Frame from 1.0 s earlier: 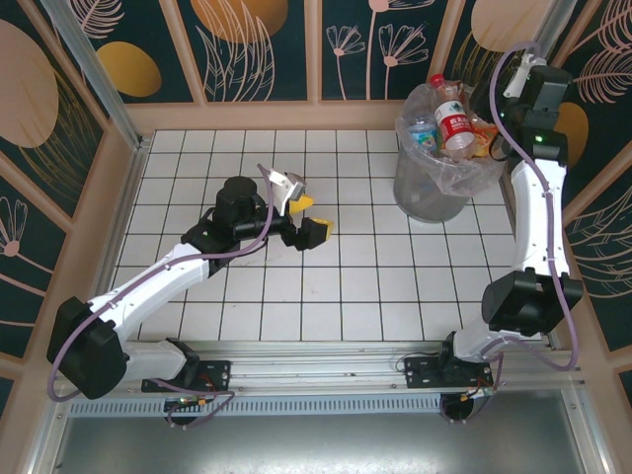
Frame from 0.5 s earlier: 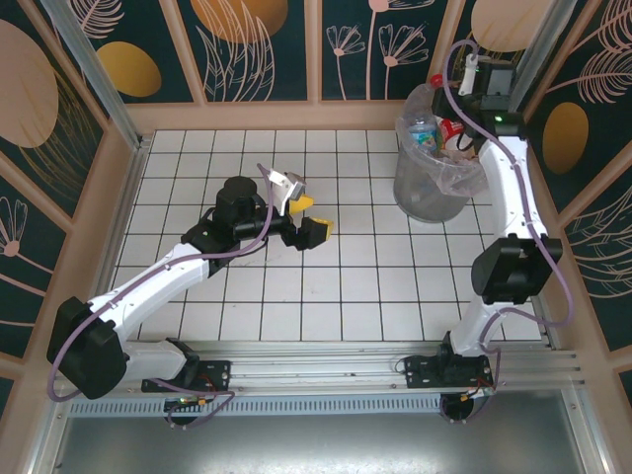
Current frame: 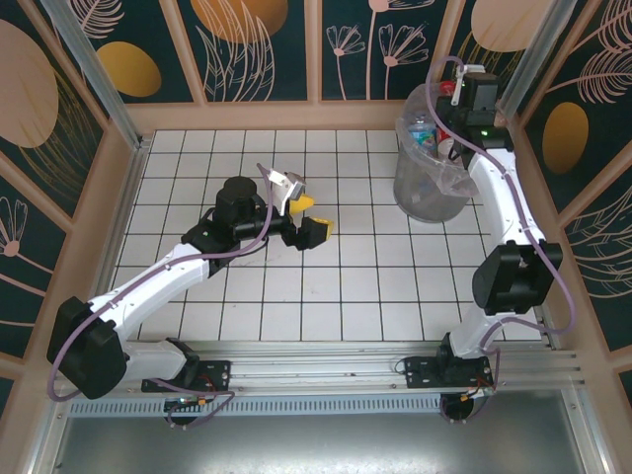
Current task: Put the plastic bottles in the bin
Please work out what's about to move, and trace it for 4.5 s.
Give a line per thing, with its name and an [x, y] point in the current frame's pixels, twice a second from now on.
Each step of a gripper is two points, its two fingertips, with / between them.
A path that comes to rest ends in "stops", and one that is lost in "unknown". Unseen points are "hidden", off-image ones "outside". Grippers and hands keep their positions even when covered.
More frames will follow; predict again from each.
robot's left gripper: [314, 202]/[333, 224] [315, 201]/[333, 223] [315, 202]/[333, 223] [313, 199]/[333, 220] [275, 164]/[309, 179] [214, 183]/[254, 188] [183, 220]/[223, 216] [162, 233]/[200, 224] [156, 234]/[193, 225] [160, 227]/[196, 219]
robot's right gripper: [445, 105]/[460, 106] [443, 94]/[463, 96] [443, 106]/[461, 107] [442, 82]/[470, 84] [422, 136]/[464, 135] [420, 187]/[458, 190] [423, 219]/[459, 225] [439, 222]/[475, 230] [435, 223]/[470, 230] [432, 218]/[466, 225]

